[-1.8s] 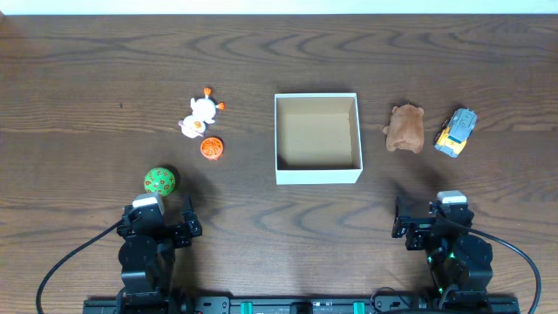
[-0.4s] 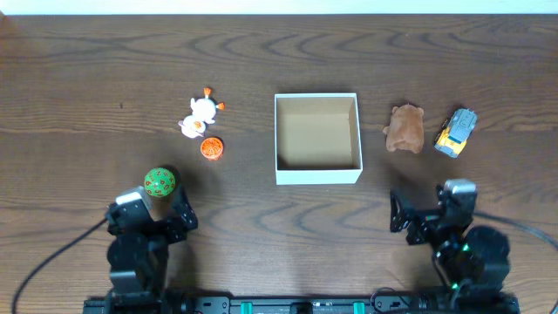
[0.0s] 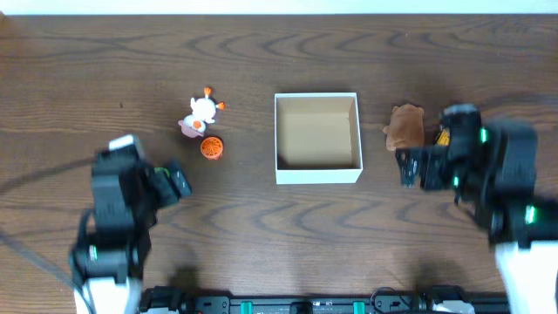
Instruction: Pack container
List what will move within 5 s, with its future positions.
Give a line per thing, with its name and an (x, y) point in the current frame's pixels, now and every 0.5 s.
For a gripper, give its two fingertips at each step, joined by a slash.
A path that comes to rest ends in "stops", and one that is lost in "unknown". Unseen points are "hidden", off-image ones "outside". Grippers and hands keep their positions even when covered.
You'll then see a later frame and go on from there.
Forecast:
brown plush animal: (405, 128) (405, 128) (405, 128) (395, 107) (360, 96) (333, 108) (338, 120) (341, 126) stops
robot's left gripper: (131, 178)/(176, 163) (141, 164)/(185, 152) stops
robot's right gripper: (398, 150)/(444, 147) (387, 113)/(429, 112) (385, 127)/(422, 127) (401, 130)/(404, 130) (350, 100)/(355, 100) (323, 125)/(328, 125) (331, 124)/(340, 124) (320, 128)/(355, 127) (325, 102)/(363, 102) (440, 95)/(479, 110) (447, 116)/(479, 134)

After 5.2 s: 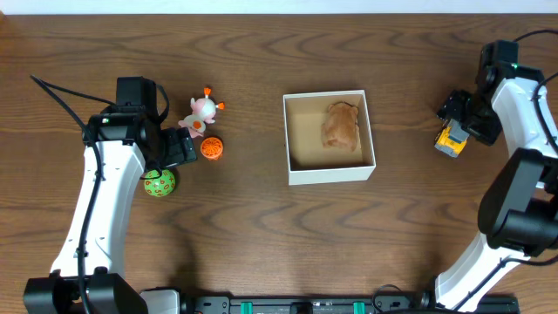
yellow and grey toy truck: (456, 133) (459, 135) (454, 133) (368, 97) (308, 110) (303, 119) stops
robot's left gripper: (142, 165)/(186, 153) (142, 165)/(186, 153) (142, 165)/(186, 153) (142, 165)/(186, 153) (142, 165)/(186, 153) (142, 165)/(186, 153) (142, 165)/(186, 153) (143, 165)/(186, 153) (155, 134)/(197, 129) (171, 119)/(203, 123) (181, 126)/(201, 130)
robot's right gripper: (446, 120)/(478, 138) (451, 130)/(470, 140) (444, 124)/(463, 132) (335, 106)/(354, 95) (304, 124)/(312, 107) (307, 134)/(309, 116) (307, 135)/(316, 97) (352, 96)/(401, 82) (416, 115)/(462, 132) (411, 137)/(454, 155) (411, 138)/(454, 155)

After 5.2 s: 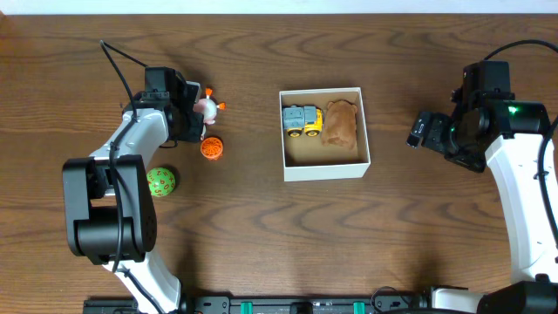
white and pink toy duck: (200, 115) (231, 119) (284, 121) (312, 136) (340, 152) (333, 154) (325, 157) stops
green patterned ball: (160, 181) hidden hidden hidden (160, 181) hidden hidden hidden (163, 181) (179, 158) (236, 133)
robot's left gripper: (186, 126)/(198, 128) (178, 96)/(181, 97) (272, 117)/(273, 118) (322, 134)/(322, 135) (323, 136)/(330, 148) (309, 114)/(334, 144) (156, 145)/(207, 151) (131, 178)/(174, 167) (153, 180)/(174, 175) (159, 180)/(176, 176) (244, 116)/(260, 121)
robot's right gripper: (411, 138)/(454, 156) (411, 141)/(454, 159) (416, 136)/(458, 157) (429, 139)/(469, 164) stops

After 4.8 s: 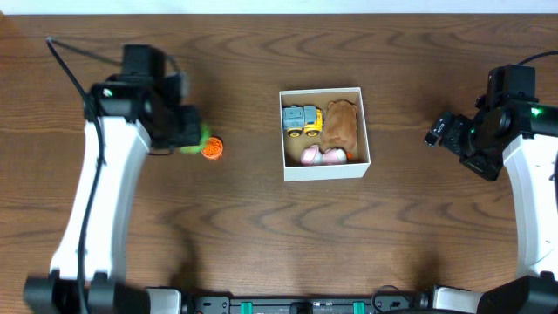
green patterned ball: (192, 137) (303, 126) hidden (297, 141) (297, 139) (297, 139) (297, 139) (297, 139) (297, 139) (297, 139) hidden
small round orange toy: (212, 147) hidden (212, 147) hidden (212, 147) (212, 147) (212, 148) (211, 146) (245, 133) (308, 127) (318, 139)
robot's left gripper: (188, 131)/(205, 130) (296, 126)/(310, 134) (292, 141)/(314, 155) (271, 102)/(311, 126) (181, 139)/(222, 145) (196, 147)/(231, 148) (198, 148)/(228, 150) (203, 150)/(222, 152) (226, 117)/(247, 123) (314, 128)/(331, 141) (297, 123)/(330, 148)

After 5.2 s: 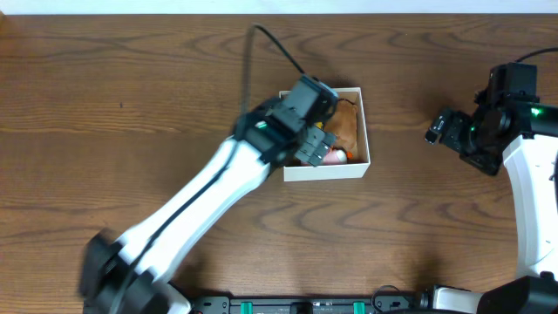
robot's left gripper: (277, 109)/(316, 135) (115, 115)/(179, 107) (110, 122)/(173, 114) (110, 122)/(173, 114) (110, 122)/(173, 114) (110, 122)/(173, 114) (110, 122)/(173, 114) (110, 122)/(173, 114) (110, 122)/(173, 114) (74, 166)/(133, 144) (110, 194)/(156, 174)
robot's right gripper: (427, 133)/(467, 154) (422, 134)/(477, 125) (435, 186)/(500, 167) (431, 194)/(494, 177) (412, 182)/(466, 166) (383, 203)/(427, 187) (383, 207)/(425, 193) stops

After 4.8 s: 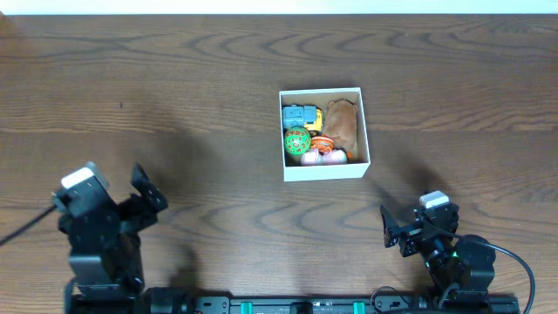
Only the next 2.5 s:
robot's left gripper: (90, 193)/(140, 169) (126, 197)/(171, 183) (125, 198)/(172, 186) (133, 202)/(177, 190) stops

